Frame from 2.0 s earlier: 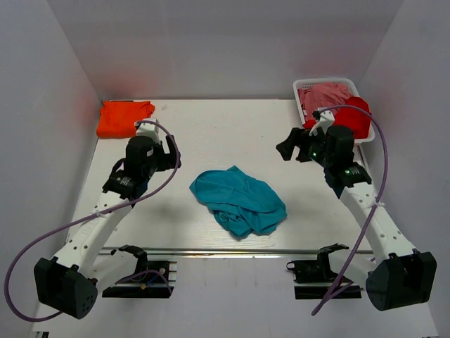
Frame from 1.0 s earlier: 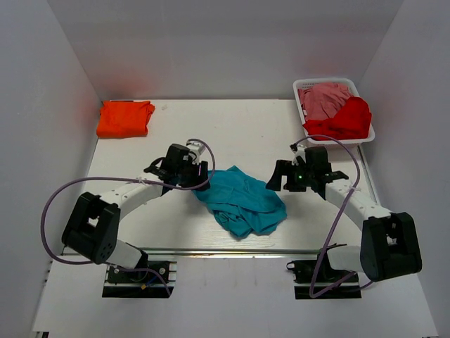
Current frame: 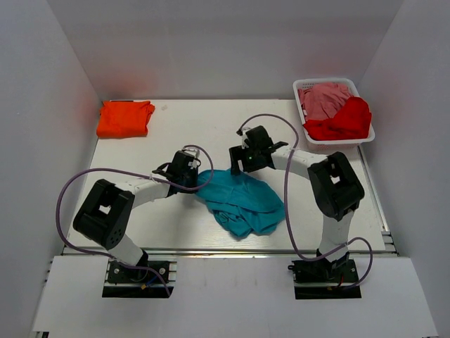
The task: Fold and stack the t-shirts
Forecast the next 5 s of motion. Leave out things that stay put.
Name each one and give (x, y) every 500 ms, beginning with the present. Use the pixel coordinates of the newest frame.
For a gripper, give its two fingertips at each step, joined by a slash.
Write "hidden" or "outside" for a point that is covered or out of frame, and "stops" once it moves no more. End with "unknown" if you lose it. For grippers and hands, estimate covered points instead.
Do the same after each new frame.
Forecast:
teal t-shirt: (240, 201) (240, 200) (241, 166) (231, 131) (230, 146) (228, 162) (222, 176) stops
robot's left gripper: (195, 188)/(195, 188) (195, 187)/(195, 187) (195, 162)/(195, 162) (181, 105)/(181, 105) (156, 69)/(156, 69) (174, 108)/(174, 108) (141, 167)/(159, 161) (169, 157)/(192, 156) (227, 177)/(247, 185) (238, 186)/(242, 188) (232, 176)/(232, 176)
robot's right gripper: (231, 173)/(247, 169) (230, 173)/(230, 173) (245, 134)/(245, 134) (265, 93)/(265, 93) (292, 69)/(292, 69) (263, 96)/(263, 96) (207, 169)/(218, 161) (229, 129)/(247, 123) (266, 134)/(285, 133) (259, 156)/(273, 152) (257, 166)/(265, 164)

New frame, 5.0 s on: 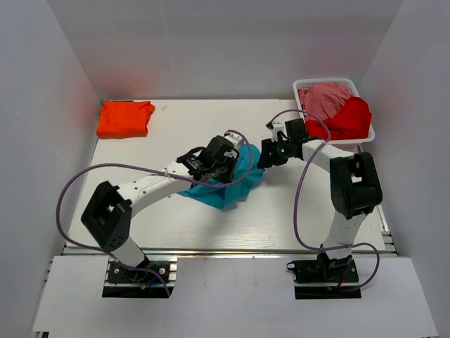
teal t-shirt: (220, 177) (219, 176) (234, 138) (255, 123) (257, 134) (249, 154) (246, 152) stops
robot's left gripper: (231, 176)/(231, 176) (219, 173)/(219, 173) (186, 117)/(186, 117) (179, 89)/(179, 89) (183, 90)/(183, 90) (189, 120)/(189, 120) (169, 122)/(190, 123) (181, 157)/(202, 157) (191, 170)/(208, 170) (193, 175)/(207, 175) (203, 177)/(205, 177)
robot's right gripper: (257, 166)/(265, 164) (251, 168)/(251, 168) (274, 95)/(274, 95) (308, 60)/(308, 60) (303, 68)/(303, 68) (261, 100)/(261, 100) (249, 108)/(267, 105) (266, 119)/(287, 118) (280, 143)/(302, 144) stops

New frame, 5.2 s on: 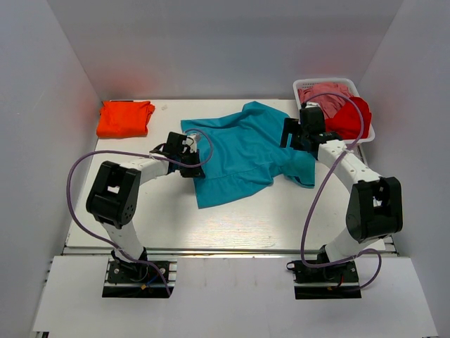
teal t-shirt: (245, 152) (246, 152) (247, 151) (246, 151) (244, 150) (242, 144) (239, 127) (252, 126) (263, 155) (250, 188) (241, 193)
robot's left gripper: (204, 176)/(204, 176) (202, 167)/(202, 167) (200, 160)/(200, 160) (198, 156)/(198, 156) (197, 157)/(197, 157) (191, 149)/(191, 149) (156, 105)/(156, 105) (132, 85)/(132, 85) (96, 107)/(96, 107) (102, 118)/(102, 118) (154, 128)/(154, 128)
robot's right gripper: (283, 142)/(305, 145) (299, 164)/(320, 170) (306, 176)/(318, 182) (306, 177)/(311, 180) (307, 178)/(314, 181) (312, 162)/(312, 162) (349, 87)/(349, 87) (406, 56)/(406, 56) outside (427, 113)/(427, 113) (326, 126)/(326, 126)

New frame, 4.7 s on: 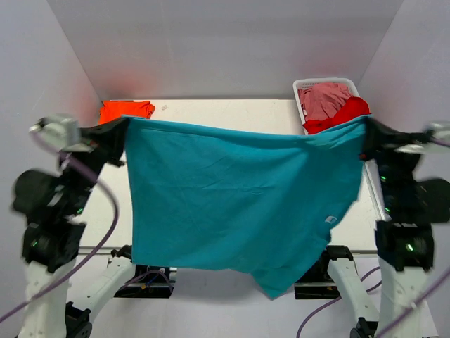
teal t-shirt: (243, 197) (240, 190) (237, 183) (236, 174) (236, 166) (236, 172) (236, 177) (236, 180) (236, 180) (236, 176) (236, 168)
robot's left gripper: (127, 116)/(127, 116) (156, 135)/(156, 135) (161, 131)/(161, 131) (163, 113)/(163, 113) (166, 115)/(166, 115) (163, 133)/(163, 133) (165, 151)/(165, 151) (159, 167)/(171, 164) (159, 144)/(180, 139) (175, 147)/(193, 142) (174, 137)/(192, 133)
robot's right gripper: (367, 115)/(367, 115) (316, 129)/(316, 129) (302, 122)/(302, 122) (294, 101)/(294, 101) (288, 105)/(288, 105) (295, 121)/(295, 121) (293, 160)/(293, 160) (291, 167)/(300, 170) (277, 145)/(296, 150) (268, 148)/(284, 154) (265, 135)/(282, 139)

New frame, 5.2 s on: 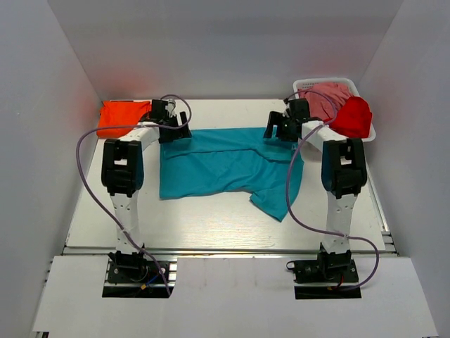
teal t-shirt: (236, 165) (236, 165) (236, 165) (236, 166) (239, 175) (240, 179) (240, 175) (239, 169) (237, 165) (236, 161) (236, 161)
robot's left gripper: (173, 139)/(191, 135) (155, 160)/(176, 152) (153, 202)/(171, 194) (167, 198)/(167, 197) (161, 198)/(161, 198) (164, 196)/(164, 196) (168, 173)/(168, 173) (171, 159)/(171, 159) (172, 151)/(172, 151) (168, 148)/(175, 145) (156, 139)/(176, 130)
robot's right gripper: (264, 135)/(281, 138) (262, 155)/(282, 156) (263, 205)/(283, 199) (269, 213)/(278, 210) (288, 222)/(288, 222) (281, 226)/(281, 226) (279, 197)/(279, 197) (286, 173)/(286, 173) (286, 162)/(286, 162) (281, 154)/(285, 154) (271, 141)/(291, 139)

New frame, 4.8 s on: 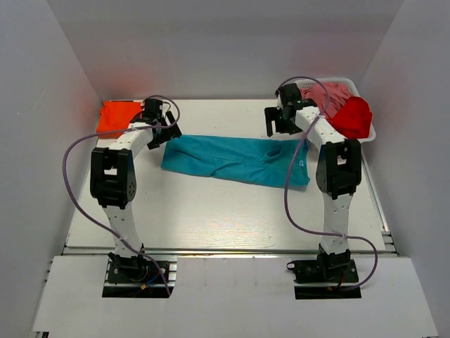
teal t-shirt: (236, 161) (236, 161) (234, 161) (228, 170) (221, 185) (221, 181) (221, 181) (221, 181) (226, 169) (233, 158) (236, 156)
robot's left gripper: (159, 145)/(178, 136) (168, 141)/(187, 134) (178, 155)/(196, 148) (183, 196)/(202, 191) (212, 236)/(229, 240) (228, 218)/(242, 228) (212, 223)/(230, 231) (195, 215)/(217, 221) (191, 206)/(213, 213) (194, 193)/(216, 198) (214, 180)/(228, 193)
robot's right gripper: (269, 135)/(289, 133) (267, 159)/(286, 158) (246, 146)/(262, 147) (236, 139)/(251, 140) (213, 136)/(227, 133) (219, 118)/(236, 113) (225, 133)/(242, 128) (232, 150)/(250, 146) (229, 141)/(247, 138) (244, 124)/(262, 120) (251, 132)/(271, 127)

